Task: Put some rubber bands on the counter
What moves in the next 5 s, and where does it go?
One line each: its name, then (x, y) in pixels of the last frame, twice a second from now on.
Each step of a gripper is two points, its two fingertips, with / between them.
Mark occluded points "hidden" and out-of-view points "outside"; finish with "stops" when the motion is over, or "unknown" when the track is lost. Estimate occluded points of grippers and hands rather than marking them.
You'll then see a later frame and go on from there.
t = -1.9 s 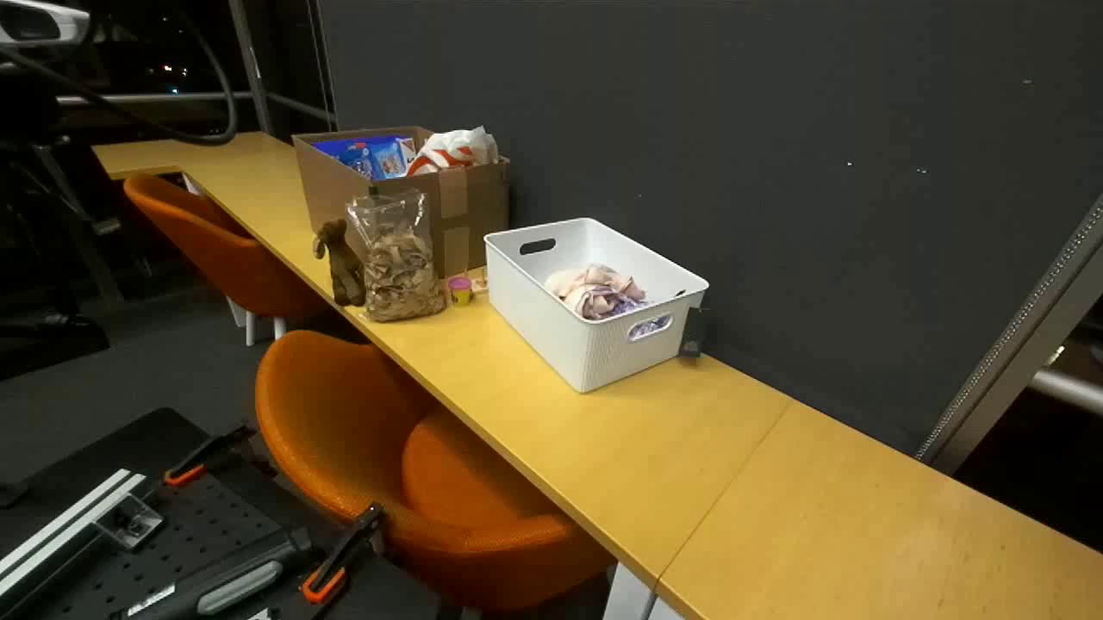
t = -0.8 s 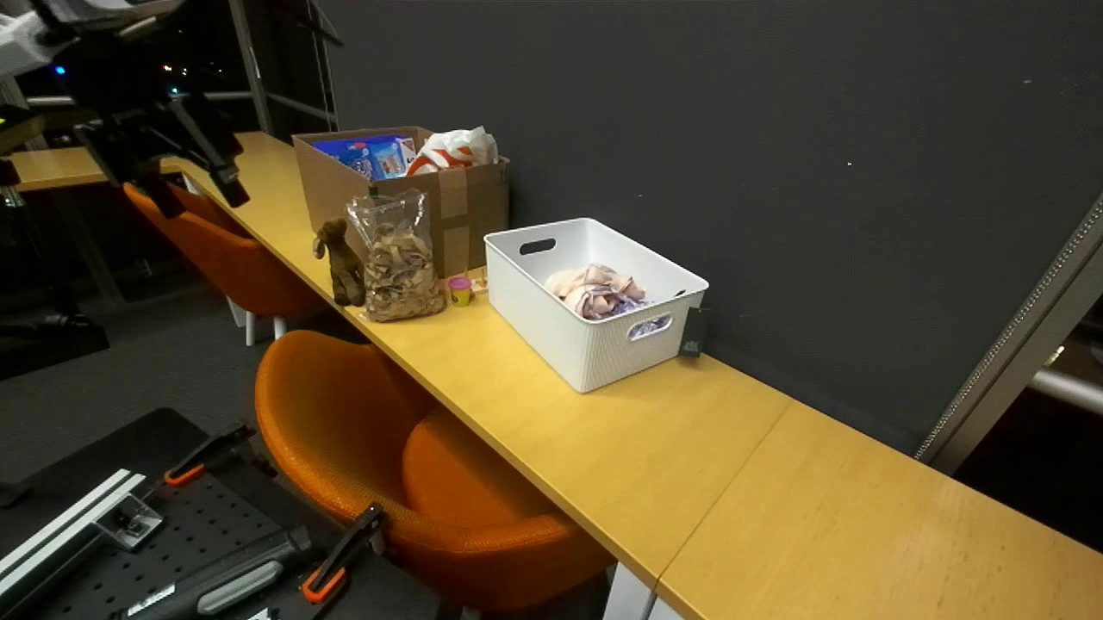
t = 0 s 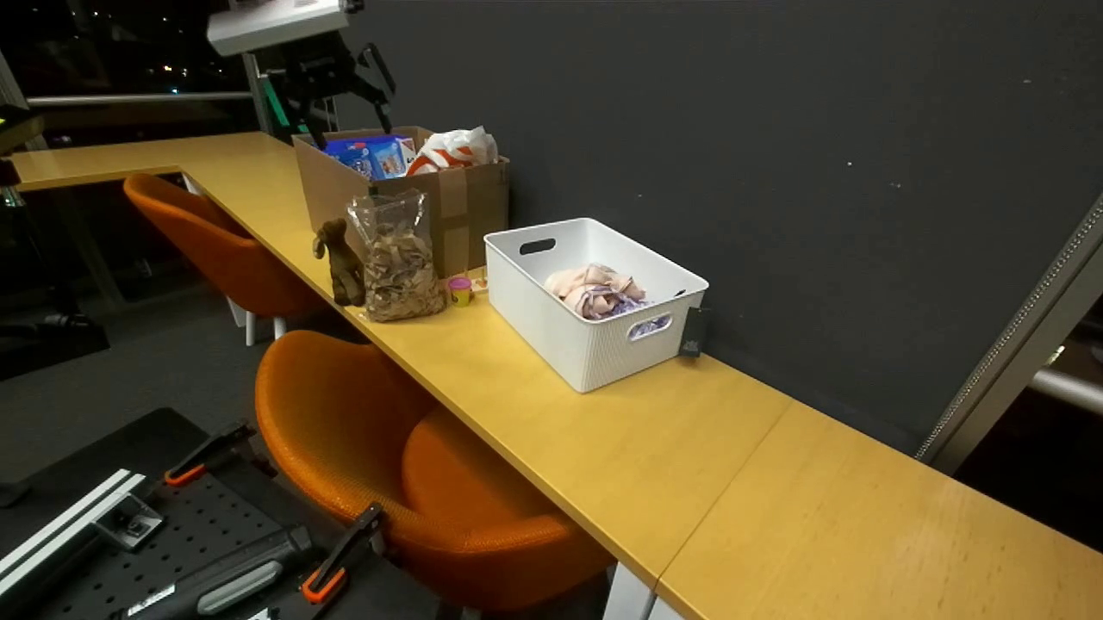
gripper: (388, 131)/(328, 146) (389, 168)/(361, 176) (361, 179)/(360, 179) (385, 192)/(384, 192) (390, 203)/(390, 203) (379, 214)/(379, 214) (392, 227)/(392, 227) (396, 229)/(395, 229) (402, 240)/(399, 241) (410, 231)/(382, 238) (423, 241)/(388, 249)

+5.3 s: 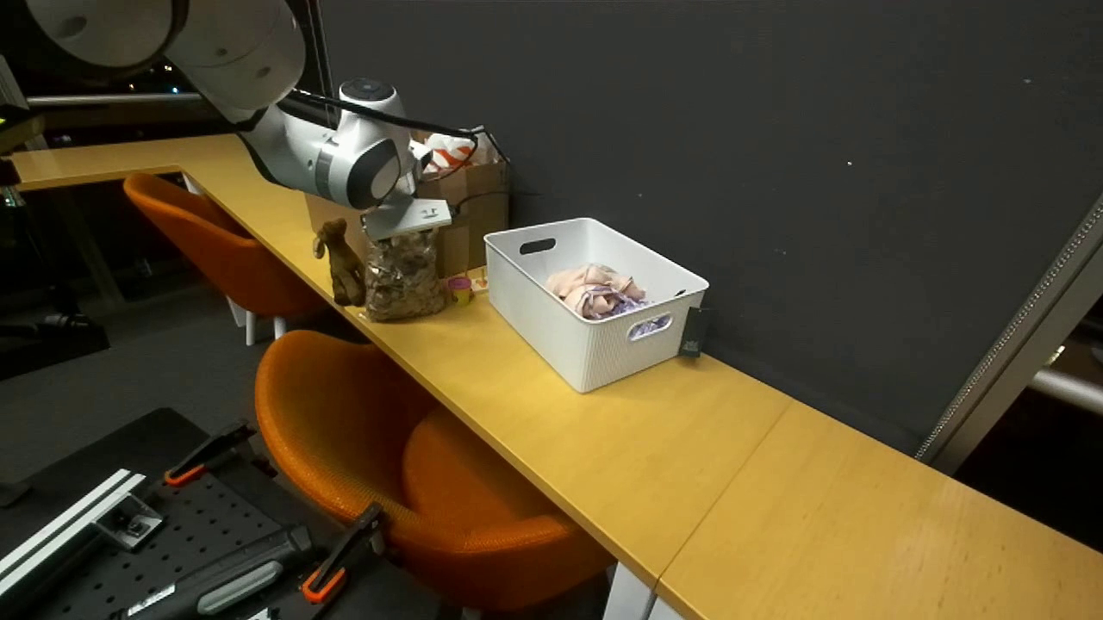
small bunch of tan rubber bands: (405, 274) (401, 264) (398, 254) (393, 237) (384, 194) (418, 189) (475, 259) (478, 304) (476, 324) (480, 361) (479, 362)
gripper: (424, 243)/(394, 250) (409, 246)/(403, 247) (403, 244)/(402, 244) (390, 219)/(389, 219) (392, 184)/(391, 184) (420, 171)/(418, 172) (483, 254)/(481, 254) (481, 296)/(479, 296) (486, 297)/(475, 300) (511, 273)/(474, 283) (457, 179)/(411, 195)

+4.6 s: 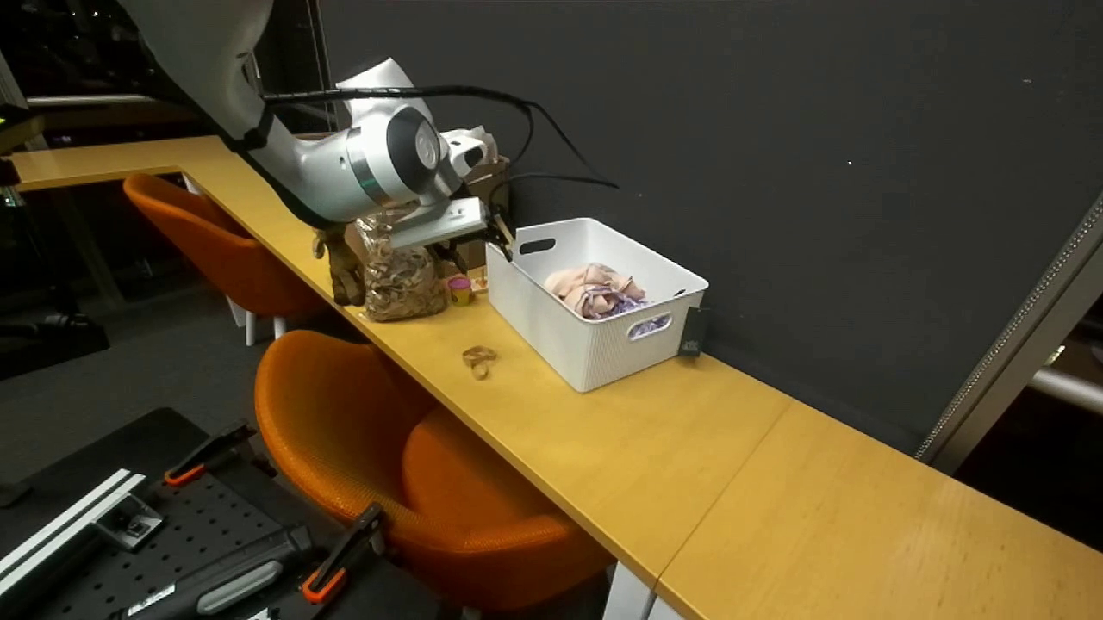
gripper: (508, 260)/(468, 271) (444, 159)/(398, 176) (434, 144)/(385, 156) (439, 152)/(391, 164) (431, 184)/(409, 189) (409, 196)/(409, 196) (389, 208)/(389, 208) (390, 228)/(390, 228) (396, 242)/(394, 243) (409, 238)/(384, 246) (430, 254)/(389, 265)

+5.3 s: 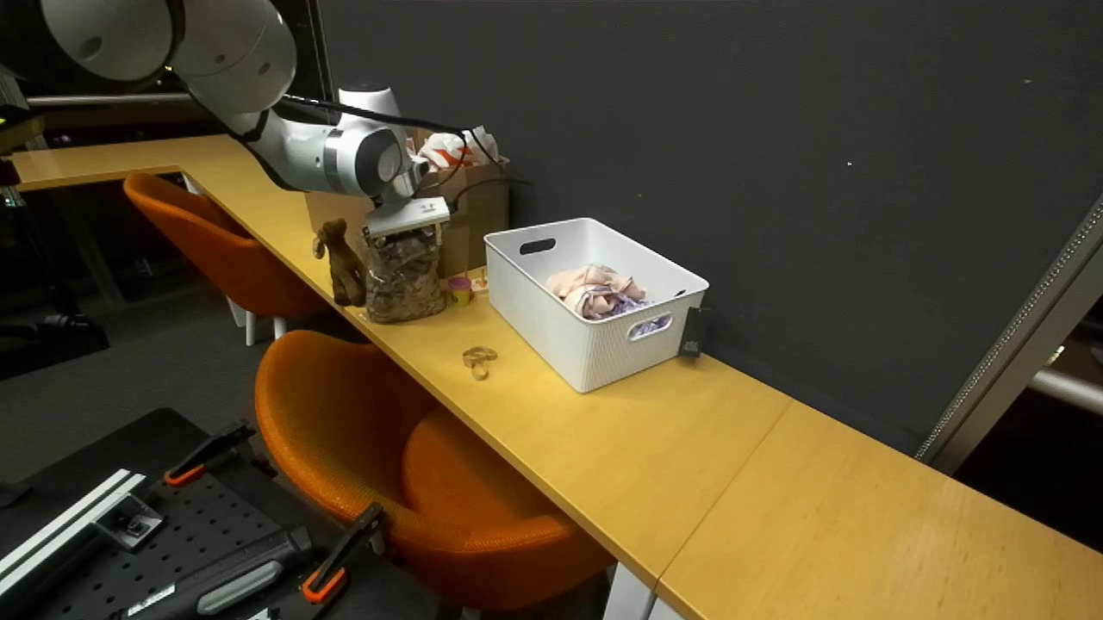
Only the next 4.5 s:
large bunch of tan rubber bands: (405, 277) (405, 277) (403, 245) (402, 211) (414, 174) (460, 218) (476, 305) (468, 334) (473, 341) (474, 341)
gripper: (430, 259)/(396, 269) (419, 264)/(408, 267) (416, 246)/(412, 247) (413, 203)/(409, 204) (420, 165)/(416, 166) (471, 212)/(467, 213) (485, 300)/(481, 301) (479, 316)/(467, 318) (487, 296)/(451, 302) (489, 274)/(444, 279)

